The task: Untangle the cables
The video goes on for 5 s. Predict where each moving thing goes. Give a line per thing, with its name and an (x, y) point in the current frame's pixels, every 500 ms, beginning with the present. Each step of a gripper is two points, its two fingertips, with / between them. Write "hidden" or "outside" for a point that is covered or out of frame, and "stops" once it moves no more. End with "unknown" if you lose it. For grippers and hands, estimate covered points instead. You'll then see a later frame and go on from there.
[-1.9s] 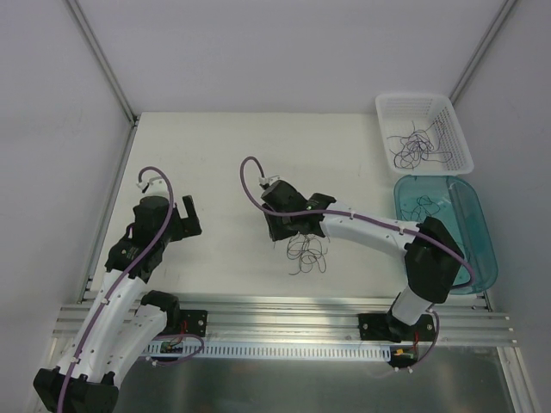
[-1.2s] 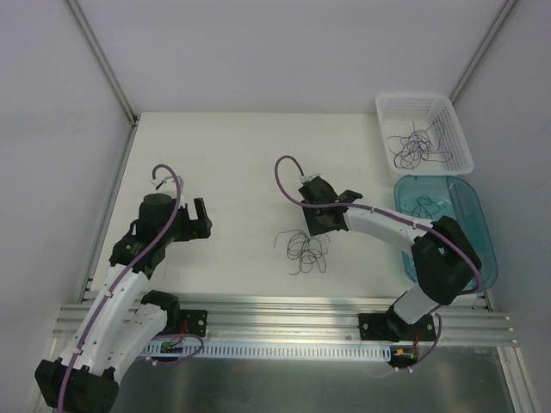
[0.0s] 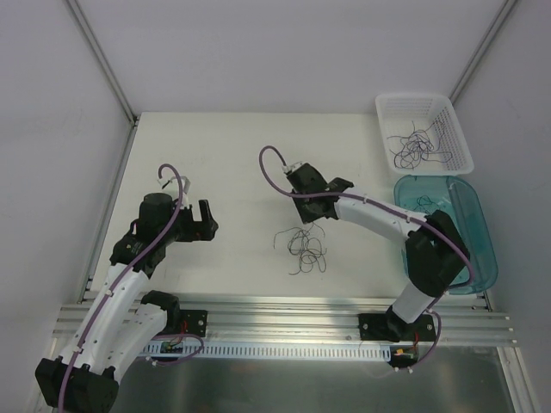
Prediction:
thin black cable: (307, 244) (297, 226) (292, 227) (293, 245) (292, 245) (292, 244) (291, 245) (294, 224) (316, 220) (344, 226) (349, 227)
thin black cable: (303, 251) (289, 228) (278, 225) (275, 244) (274, 241) (273, 238) (273, 236) (254, 217) (228, 203) (203, 193) (236, 209)
robot's left gripper: (188, 223)/(217, 224) (213, 220)/(237, 226) (226, 234)/(248, 235) (241, 242)/(260, 237) (248, 246)/(260, 241) (252, 241)/(264, 235) (258, 237)/(260, 236) (220, 216)/(221, 215) (165, 204)/(165, 204) (168, 204)/(168, 204) (221, 220)/(228, 217)
robot's right gripper: (307, 216)/(307, 216) (317, 146)/(317, 146) (302, 222)/(302, 222) (305, 228)/(305, 228) (302, 232)/(302, 232) (303, 237)/(303, 237) (299, 240)/(299, 240) (344, 232)/(344, 232) (406, 218)/(406, 218) (393, 218)/(393, 218) (361, 203)/(361, 203)

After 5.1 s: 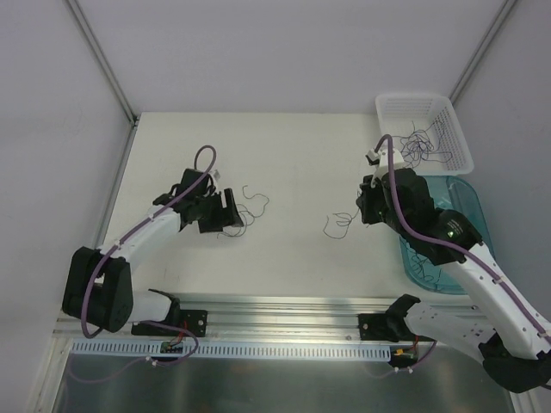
thin black cable: (343, 222) (321, 232) (305, 240) (298, 242) (301, 224) (310, 206) (336, 199) (392, 197) (411, 199) (416, 201) (433, 217)
robot's left gripper: (223, 228)/(242, 223) (257, 219)/(274, 239) (292, 224)/(301, 250) (301, 236)/(302, 237) (268, 218)/(269, 218) (247, 206)/(256, 208) (239, 192)/(263, 200) (213, 196)/(241, 206) (194, 197)/(225, 204) stops
robot's right gripper: (358, 200)/(358, 200) (330, 213)/(330, 213) (311, 222)/(311, 222) (308, 224)/(308, 224) (354, 216)/(354, 216) (390, 201)/(390, 201) (417, 155)/(417, 155) (442, 148)/(442, 148) (471, 145)/(471, 145) (475, 146)/(475, 146) (470, 179)/(470, 179)

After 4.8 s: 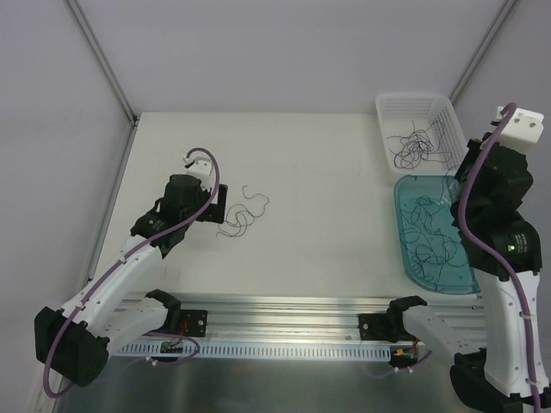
thin black cable: (437, 200) (427, 237) (428, 243) stops
thin black cable: (243, 215) (243, 215) (243, 215) (243, 215) (243, 215) (243, 215) (242, 215) (242, 217) (260, 216) (294, 202) (289, 220)
robot's left gripper: (191, 198)/(223, 205) (192, 199)/(223, 206) (192, 199)/(223, 206) (192, 200)/(223, 207) (190, 200)/(221, 207) (172, 205)/(204, 203) (170, 206)/(201, 202) (170, 206)/(201, 202) (172, 206)/(203, 202) (188, 205)/(217, 204) (248, 222)/(266, 240)
robot's right gripper: (486, 152)/(486, 152) (441, 204)/(442, 204) (407, 228)/(408, 228) (419, 230)/(429, 239) (405, 204)/(432, 220) (309, 208)/(333, 203) (254, 208)/(266, 201) (243, 216)/(246, 214) (266, 203)/(266, 203) (305, 194)/(305, 194) (301, 212)/(301, 212)

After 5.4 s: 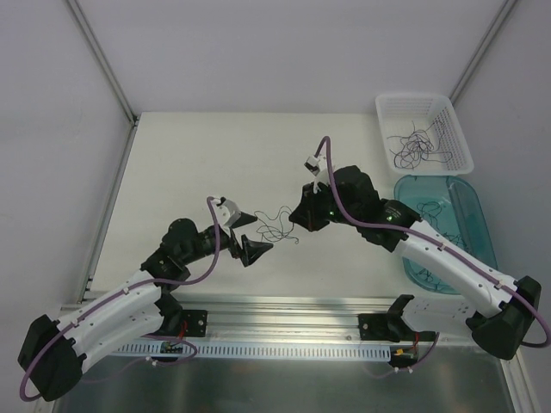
thin black cable: (277, 226) (281, 226) (278, 227) (270, 221) (247, 225) (254, 229) (262, 225) (270, 212) (286, 199) (325, 188) (363, 177)
robot's left gripper: (257, 218)/(272, 243) (264, 226)/(264, 226) (252, 215)/(252, 215) (253, 205)/(253, 206) (255, 206)/(256, 206) (261, 207)/(262, 208) (264, 210)/(264, 210) (256, 206)/(257, 206) (218, 202)/(219, 203) (234, 204)/(236, 204) (243, 197)/(261, 212)
robot's right gripper: (290, 217)/(290, 217) (300, 215)/(300, 215) (322, 209)/(322, 209) (324, 210)/(330, 208) (299, 226)/(312, 221) (274, 220)/(291, 211) (274, 225)/(288, 217) (282, 219)/(282, 219) (355, 190)/(355, 190) (376, 177)/(376, 177) (380, 153)/(380, 153)

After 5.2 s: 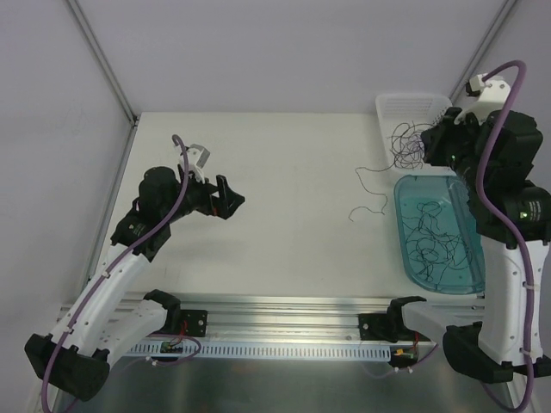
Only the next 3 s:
thin black cable: (381, 172) (422, 170) (442, 197) (434, 225) stops
robot's left gripper: (218, 187)/(244, 197) (183, 205)/(215, 210) (183, 210)/(215, 215) (183, 209)/(215, 215) (171, 207)/(204, 208) (133, 244)/(164, 246) (128, 258)/(160, 257)
robot's right gripper: (425, 133)/(425, 133) (514, 126)/(514, 126) (484, 185)/(484, 185) (437, 218)/(460, 238) (451, 196)/(481, 221) (431, 269)/(468, 279) (422, 272)/(459, 281)

